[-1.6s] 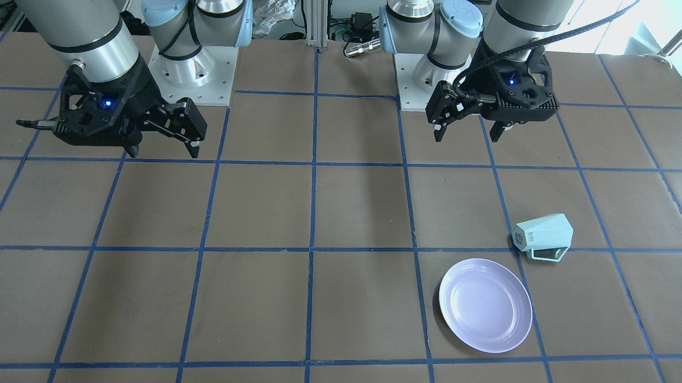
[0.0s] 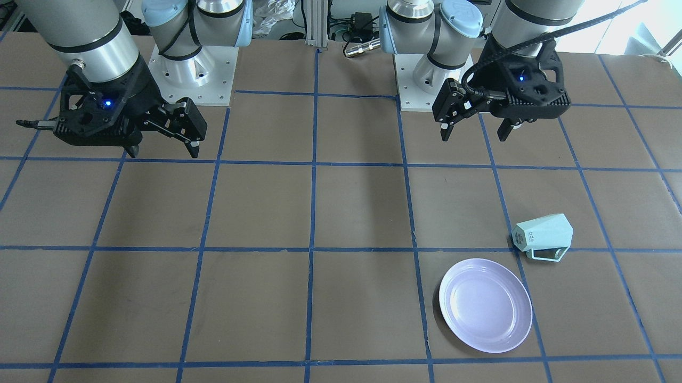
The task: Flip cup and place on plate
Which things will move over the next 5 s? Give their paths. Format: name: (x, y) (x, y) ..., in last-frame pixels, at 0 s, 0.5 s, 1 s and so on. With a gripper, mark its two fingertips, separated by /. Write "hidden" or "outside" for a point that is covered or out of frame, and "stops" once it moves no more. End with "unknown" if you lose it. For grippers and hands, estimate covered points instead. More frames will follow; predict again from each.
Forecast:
robot's left gripper: (497, 138)/(445, 138) (504, 141)/(451, 139) (569, 158)/(527, 155) (591, 184)/(566, 179) (597, 205)/(577, 197) (596, 220)/(581, 211) (575, 229)/(569, 220) (558, 234)/(557, 224) (556, 232)/(556, 222) (552, 230)/(552, 226) (553, 228)/(553, 227)

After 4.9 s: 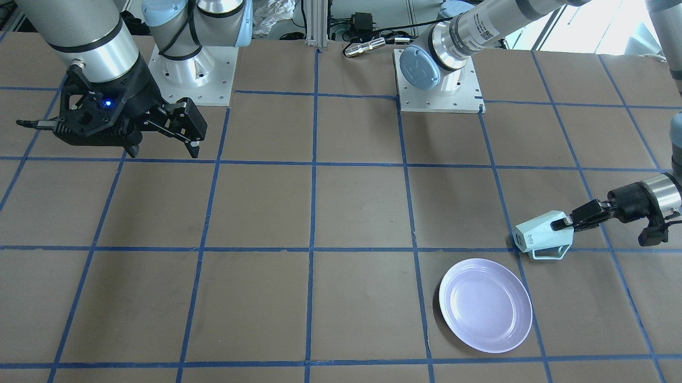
mint green faceted cup: (545, 233) (553, 217) (561, 202) (548, 198) (534, 207) (519, 241) (504, 275) (495, 294) stops
robot's left gripper: (553, 228)/(553, 227) (563, 219)/(563, 218) (564, 196)/(563, 195) (542, 181)/(540, 180) (529, 194)/(525, 193) (513, 226)/(509, 225) (493, 263)/(489, 262) (484, 283)/(480, 281) (482, 286)/(478, 285) (479, 288)/(475, 286) (480, 292)/(465, 285)

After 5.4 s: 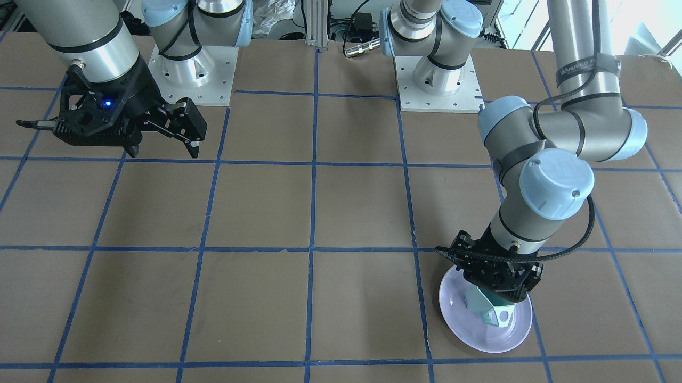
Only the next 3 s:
robot's left gripper: (501, 286)/(461, 268) (514, 228)/(464, 213) (506, 151)/(453, 147) (493, 122)/(441, 122) (483, 123)/(433, 123) (492, 130)/(439, 130) (495, 136)/(441, 136)

